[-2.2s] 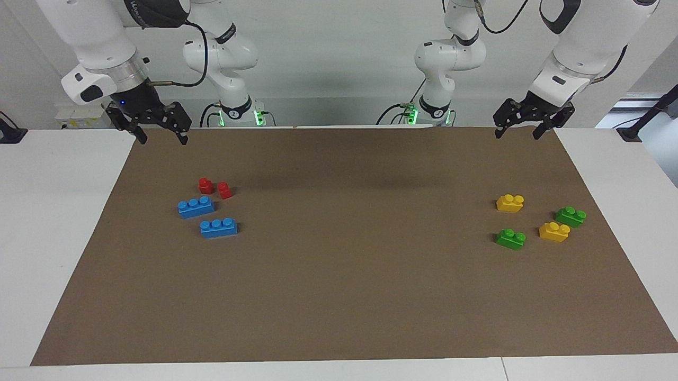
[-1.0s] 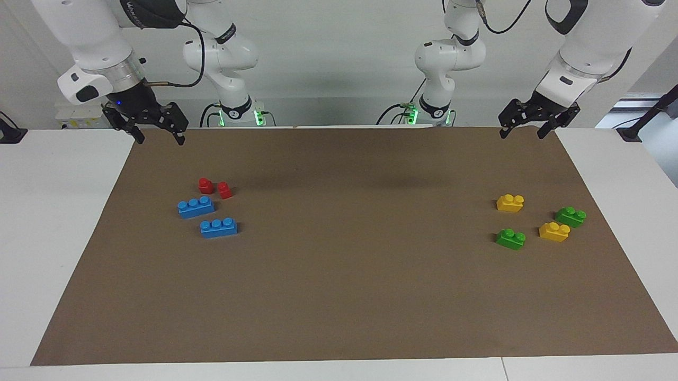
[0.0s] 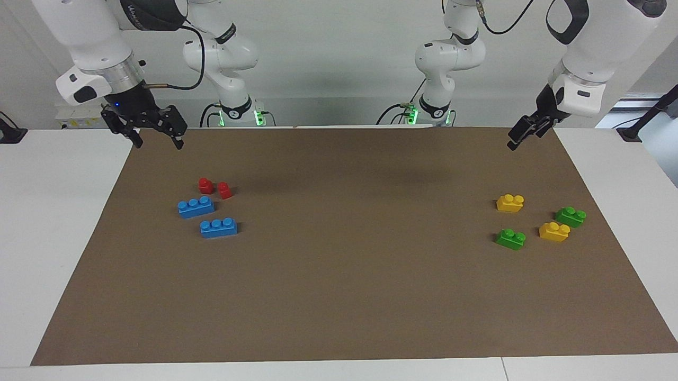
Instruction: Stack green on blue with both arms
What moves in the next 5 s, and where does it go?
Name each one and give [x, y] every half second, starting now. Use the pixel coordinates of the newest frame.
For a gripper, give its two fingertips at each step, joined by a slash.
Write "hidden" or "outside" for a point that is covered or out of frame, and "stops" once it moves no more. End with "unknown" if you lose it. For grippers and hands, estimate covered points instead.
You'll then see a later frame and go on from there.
robot's left gripper: [514, 147]/[538, 135] [516, 162]/[527, 141] [514, 175]/[521, 154] [514, 192]/[519, 168] [522, 207]/[520, 182] [523, 225]/[519, 200] [519, 234]/[515, 209] [522, 241]/[517, 216] [523, 248]/[518, 223] [521, 253]/[518, 229] [520, 254]/[517, 229]
robot's right gripper: [141, 146]/[179, 147] [150, 167]/[186, 170] [189, 191]/[201, 210] [196, 207]/[194, 233] [203, 213]/[203, 239] [205, 213]/[208, 238] [207, 213]/[209, 239] [206, 219]/[206, 244] [204, 221]/[203, 246] [210, 228]/[209, 242] [210, 229]/[210, 238]

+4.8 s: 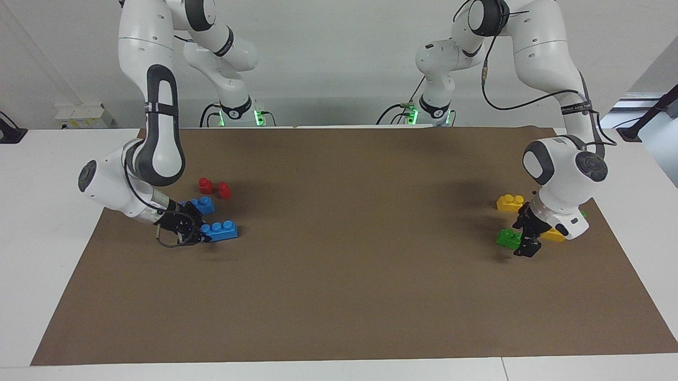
blue three-stud brick: [219, 231] [249, 222] [329, 217] [356, 217] [360, 219] [358, 222] stops
green two-stud brick: [511, 239] [511, 239] [509, 239] [501, 234] [469, 218] [415, 208] [379, 204] [364, 202] [361, 204] [359, 206] [359, 209]
robot's left gripper: [520, 254]/[518, 229] [519, 253]/[517, 231] [517, 248]/[516, 239] [511, 246]/[511, 237] [480, 226]/[478, 216] [423, 216]/[421, 207] [382, 213]/[379, 205] [369, 209]/[367, 201] [369, 209]/[365, 202] [365, 213]/[362, 206] [367, 215]/[364, 208]
robot's right gripper: [210, 231]/[210, 240] [236, 222]/[237, 232] [328, 216]/[329, 226] [343, 215]/[344, 224] [350, 218]/[351, 226] [346, 221]/[347, 230] stops

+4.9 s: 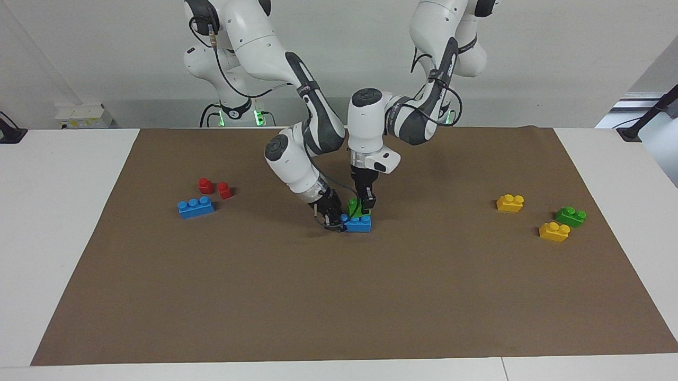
robot's left gripper: [366, 214]/[362, 207] [367, 217]/[364, 210] [367, 219]/[364, 212] [366, 220]/[364, 213] [375, 229]/[368, 210] [391, 231]/[383, 212] [416, 237]/[411, 215] [444, 237]/[443, 213] [476, 225]/[484, 201] [506, 202]/[530, 185] [511, 166]/[542, 156]
robot's right gripper: [345, 221]/[345, 230] [345, 221]/[345, 230] [345, 222]/[345, 230] [345, 222]/[344, 230] [343, 223]/[342, 232] [341, 223]/[340, 233] [337, 221]/[335, 239] [320, 218]/[320, 242] [273, 206]/[285, 226] [213, 180]/[241, 187] [166, 154]/[203, 153]

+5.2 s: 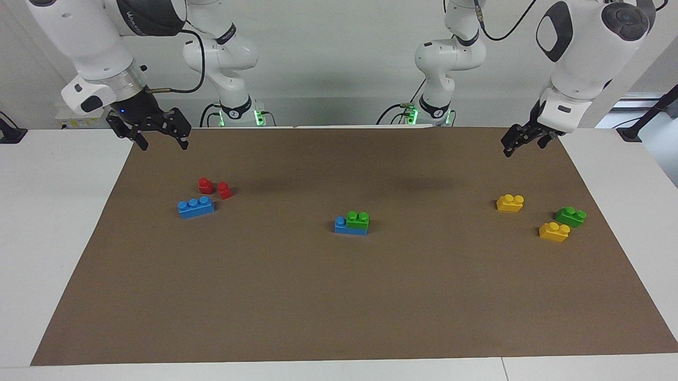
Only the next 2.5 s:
robot's left gripper: [510, 153]/[541, 145] [508, 138]/[540, 131] [502, 136]/[534, 131] [506, 140]/[539, 136] stops
robot's right gripper: [147, 148]/[184, 147] [132, 141]/[171, 142] stops

